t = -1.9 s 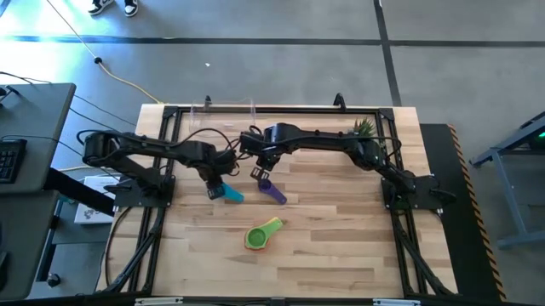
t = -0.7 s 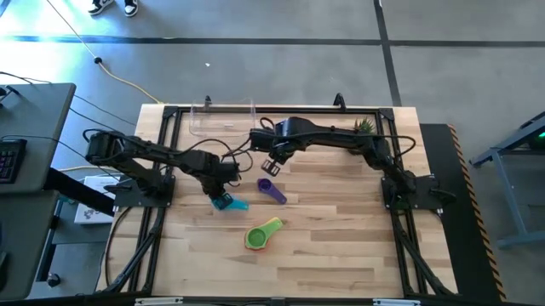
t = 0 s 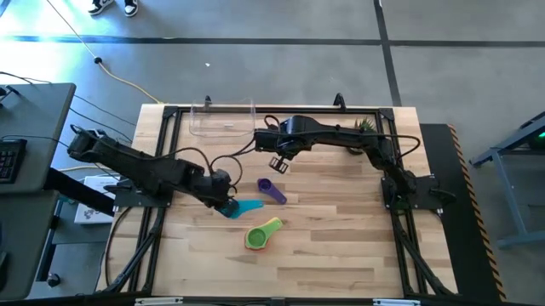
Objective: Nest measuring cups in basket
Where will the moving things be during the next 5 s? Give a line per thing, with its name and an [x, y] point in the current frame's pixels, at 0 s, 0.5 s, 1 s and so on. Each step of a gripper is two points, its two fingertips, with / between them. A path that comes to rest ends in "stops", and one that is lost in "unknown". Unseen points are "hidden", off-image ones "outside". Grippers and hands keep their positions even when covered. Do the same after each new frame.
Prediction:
teal measuring cup: [244, 207] [251, 213] [260, 221] [263, 230] stops
robot's left gripper: [228, 206]/[228, 206] [239, 215]/[239, 215] [250, 223]/[250, 223] [254, 234]/[254, 234] [247, 236]/[247, 236] [249, 235]/[249, 235] [248, 235]/[250, 235] [248, 235]/[250, 235] [248, 233]/[252, 234] [247, 232]/[250, 234] [226, 210]/[229, 212]
robot's right gripper: [288, 148]/[290, 144] [292, 136]/[293, 132] [299, 126]/[301, 122] [299, 126]/[301, 122] [299, 127]/[300, 122] [298, 128]/[300, 124] [298, 128]/[300, 124] [298, 128]/[300, 124] [298, 128]/[300, 124] [298, 129]/[300, 125] [295, 136]/[297, 132]

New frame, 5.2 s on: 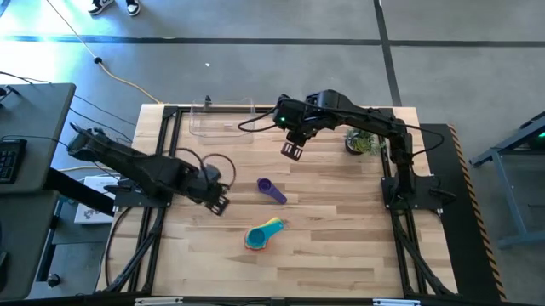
purple measuring cup: [271, 190] [271, 190] [271, 190] [271, 190] [271, 190] [271, 190] [272, 191] [275, 194] [274, 201] [269, 216] [265, 227]
robot's left gripper: [215, 198]/[219, 200] [194, 174]/[197, 178] [188, 160]/[191, 164] [181, 153]/[185, 156] [180, 150]/[183, 153] [180, 150]/[183, 153] [180, 150]/[183, 153] [180, 150]/[183, 153] [181, 154]/[184, 157] [188, 171]/[191, 174] [198, 172]/[201, 174]
robot's right gripper: [292, 138]/[294, 134] [284, 150]/[287, 143] [269, 166]/[273, 159] [265, 169]/[269, 164] [263, 177]/[267, 171] [265, 183]/[269, 177] [268, 180]/[269, 180] [271, 183]/[271, 182] [268, 188]/[268, 188] [256, 208]/[256, 208] [254, 223]/[254, 223]

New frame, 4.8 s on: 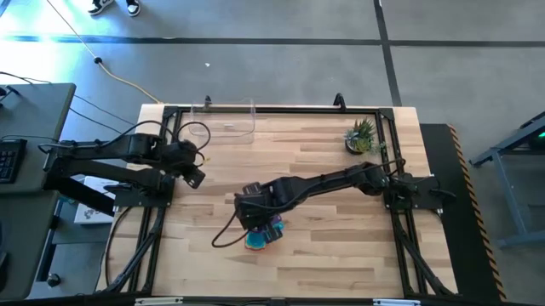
robot's left gripper: [195, 172]/[198, 174] [199, 173]/[202, 175] [199, 175]/[202, 177] [199, 175]/[202, 177] [199, 175]/[202, 177] [199, 176]/[202, 177] [198, 182]/[201, 184] stops
robot's right gripper: [254, 218]/[254, 218] [252, 228]/[252, 228] [255, 229]/[255, 229] [255, 228]/[255, 228] [255, 228]/[253, 226] [261, 227]/[260, 224] [263, 223]/[262, 219] [267, 229]/[264, 214] [272, 234]/[268, 218] stops

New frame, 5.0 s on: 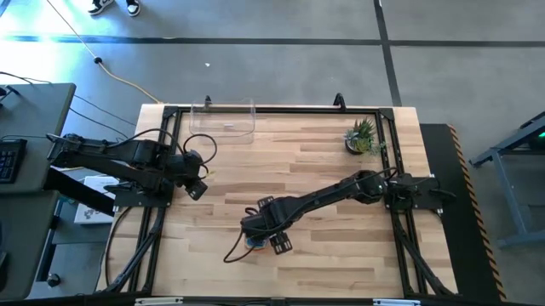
teal measuring cup: [263, 234] [263, 234] [259, 233] [257, 233] hidden hidden hidden hidden [250, 183] stops
purple measuring cup: [264, 234] [264, 234] [260, 233] [258, 232] hidden hidden hidden hidden [252, 183] stops
green measuring cup: [262, 234] [262, 234] [259, 234] [256, 234] hidden hidden hidden hidden [250, 183] stops
yellow measuring cup: [261, 234] [261, 234] [258, 234] [256, 234] hidden hidden hidden hidden [250, 184] stops
red measuring cup: [261, 236] [261, 236] [258, 236] [256, 235] hidden hidden hidden hidden [249, 184] stops
robot's right gripper: [274, 236]/[269, 220] [272, 234]/[267, 219] [271, 236]/[268, 225] [268, 236]/[267, 227] [264, 222]/[264, 214] [261, 202]/[263, 194] [261, 188]/[264, 181] [260, 196]/[264, 185] [256, 190]/[262, 179] stops

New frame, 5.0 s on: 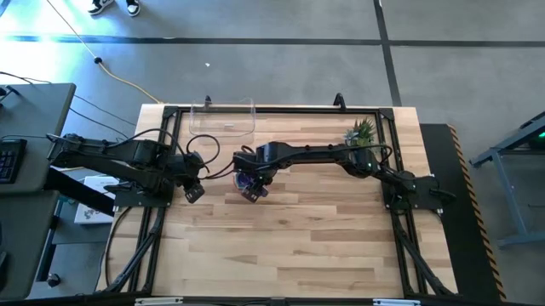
teal measuring cup: [250, 183] [250, 183] [250, 183] [250, 183] [250, 183] [250, 183] [250, 182] [248, 178] [246, 169] [240, 144] [229, 110]
purple measuring cup: [251, 184] [251, 184] [251, 184] [251, 184] [251, 184] [251, 184] [251, 182] [249, 178] [247, 169] [241, 144] [232, 111]
green measuring cup: [250, 183] [250, 183] [250, 183] [250, 183] [250, 183] [250, 183] [250, 182] [248, 178] [246, 169] [239, 145] [227, 111]
yellow measuring cup: [249, 184] [249, 184] [249, 184] [249, 184] [249, 184] [249, 184] [249, 182] [247, 179] [245, 170] [239, 145] [226, 110]
red measuring cup: [249, 184] [249, 184] [249, 184] [249, 184] [249, 184] [249, 184] [249, 183] [247, 180] [244, 170] [237, 146] [223, 110]
robot's left gripper: [199, 183]/[201, 187] [199, 183]/[201, 186] [199, 183]/[201, 186] [199, 182]/[201, 185] [199, 182]/[201, 185] [199, 182]/[201, 185] [199, 182]/[201, 185] [199, 179]/[202, 182] [199, 172]/[202, 175] [200, 163]/[204, 165] [203, 146]/[207, 148]
robot's right gripper: [255, 191]/[262, 181] [254, 192]/[262, 182] [255, 194]/[262, 184] [256, 196]/[263, 186] [258, 194]/[262, 188] [258, 194]/[262, 189] [258, 193]/[261, 187] [258, 192]/[261, 186] [254, 181]/[258, 175] [248, 158]/[252, 153] [233, 126]/[237, 121]

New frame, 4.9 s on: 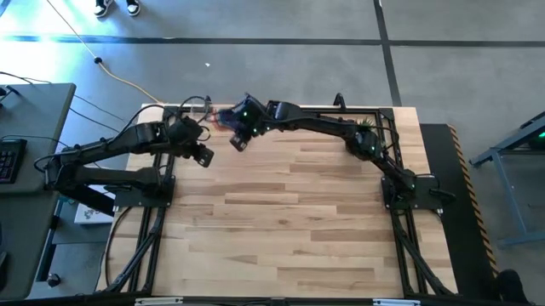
teal measuring cup: [230, 120] [227, 84] [228, 74] [229, 80] [229, 97] [232, 107] [238, 108] [244, 108] [252, 107] [248, 111] [254, 112]
purple measuring cup: [232, 121] [230, 86] [232, 77] [233, 83] [233, 99] [235, 109] [241, 109] [246, 109] [254, 108] [250, 111] [255, 113]
green measuring cup: [228, 121] [225, 83] [225, 73] [226, 79] [228, 97] [231, 107] [237, 108] [243, 108] [252, 107] [247, 111] [253, 112]
yellow measuring cup: [227, 121] [223, 82] [223, 72] [224, 79] [225, 96] [228, 107] [235, 108] [241, 108] [251, 107] [246, 111] [252, 112]
red measuring cup: [225, 121] [220, 82] [219, 71] [220, 77] [222, 96] [226, 107] [232, 108] [239, 108] [249, 107] [244, 111] [250, 112]
clear plastic basket: [222, 121] [222, 121] [222, 121] [222, 121] [222, 121] [224, 121] [228, 121] [232, 121] [241, 121] stops
robot's left gripper: [204, 150]/[207, 152] [202, 140]/[205, 142] [199, 136]/[203, 138] [199, 136]/[202, 137] [199, 136]/[202, 137] [199, 135]/[202, 137] [204, 126]/[207, 128] stops
robot's right gripper: [237, 135]/[241, 131] [228, 101]/[232, 97] [227, 85]/[232, 82] [227, 97]/[231, 93] [231, 115]/[235, 111] [233, 120]/[237, 116] [234, 117]/[238, 114] [245, 120]/[249, 117] [259, 123]/[263, 119] [254, 121]/[258, 116] [260, 125]/[263, 120]

